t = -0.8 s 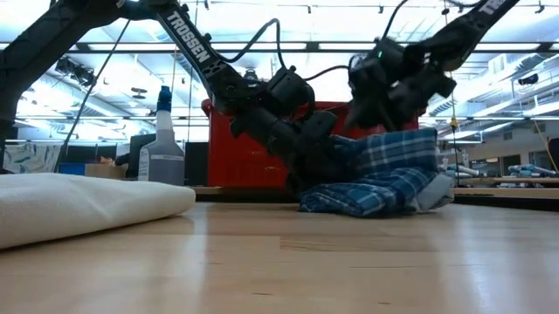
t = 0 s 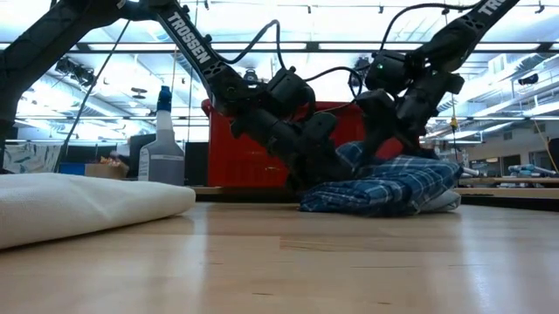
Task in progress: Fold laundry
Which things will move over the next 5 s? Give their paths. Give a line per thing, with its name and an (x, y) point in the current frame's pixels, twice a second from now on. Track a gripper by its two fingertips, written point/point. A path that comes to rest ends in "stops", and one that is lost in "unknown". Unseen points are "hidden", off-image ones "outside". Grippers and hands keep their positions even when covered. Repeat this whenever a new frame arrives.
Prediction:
blue plaid garment: (379, 181) (369, 183) (367, 120) (334, 79) hidden hidden hidden hidden hidden hidden hidden
gray shirt: (390, 194) (375, 194) (372, 193) (372, 193) (372, 193) (372, 193) (372, 193) (372, 193) (370, 193) (367, 193) (357, 176)
robot's left gripper: (342, 200)/(352, 191) (334, 197)/(343, 188) (297, 121)/(302, 114) (283, 106)/(289, 100) (251, 75)/(257, 68) (251, 74)/(256, 66) (288, 101)/(295, 92) (315, 140)/(324, 134) (332, 177)/(342, 173) (328, 200)/(338, 196) (318, 178)/(328, 172)
robot's right gripper: (367, 159)/(389, 181) (359, 174)/(364, 180) (367, 98)/(369, 103) (337, 61)/(339, 64) (311, 112)/(315, 117) (330, 120)/(344, 131) (353, 53)/(362, 74) (373, 109)/(383, 126) (375, 168)/(393, 185) (361, 183)/(378, 205) (358, 165)/(360, 169)

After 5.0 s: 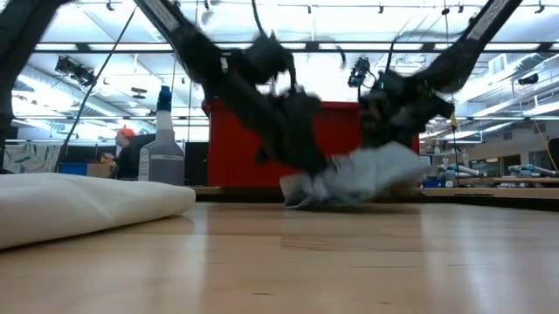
gray shirt: (357, 176) (330, 71) (319, 103) hidden hidden hidden hidden hidden hidden hidden hidden
robot's left gripper: (318, 178)/(328, 172) (266, 94)/(274, 92) (242, 56)/(249, 50) (228, 60)/(234, 54) (202, 37)/(209, 28) (143, 35)/(150, 28) (144, 79)/(147, 72) (148, 102)/(148, 101) (149, 111)/(149, 110) stops
robot's right gripper: (358, 165)/(360, 169) (334, 53)/(336, 56) (315, 86)/(317, 89) (316, 112)/(324, 129) (350, 81)/(363, 93) (377, 66)/(388, 80) (402, 64)/(408, 88) (420, 63)/(421, 91) (434, 60)/(427, 92) stops

